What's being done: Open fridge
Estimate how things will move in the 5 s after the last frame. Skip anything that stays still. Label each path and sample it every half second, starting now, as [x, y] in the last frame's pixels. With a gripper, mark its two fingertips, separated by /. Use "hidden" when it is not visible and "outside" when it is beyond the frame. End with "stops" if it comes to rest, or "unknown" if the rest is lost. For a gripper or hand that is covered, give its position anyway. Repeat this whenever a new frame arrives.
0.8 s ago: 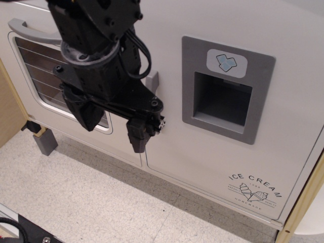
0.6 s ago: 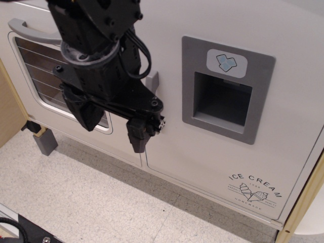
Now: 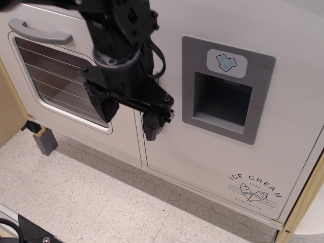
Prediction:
white toy fridge door: [223, 97] [223, 97] [223, 97] [223, 97] [223, 97] [218, 102] [215, 105] [213, 107] stops
black robot gripper: [108, 122]/[151, 140] [118, 112]/[153, 129] [124, 108]/[157, 124] [132, 101]/[165, 116] [141, 100]/[157, 108] [134, 115]/[149, 121] [111, 120]/[128, 126] [65, 110]/[89, 118] [19, 100]/[50, 111] [14, 83]/[53, 86] [46, 67]/[89, 61]

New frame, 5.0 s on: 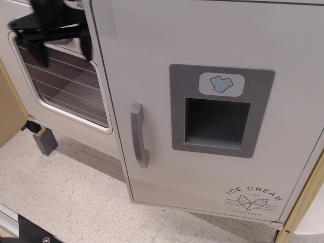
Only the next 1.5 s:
white toy fridge door: [211, 108] [209, 115] [209, 128] [213, 149]
black robot gripper: [46, 67]/[89, 61] [70, 74]/[113, 72] [84, 93]/[128, 95] [82, 126]/[129, 136]

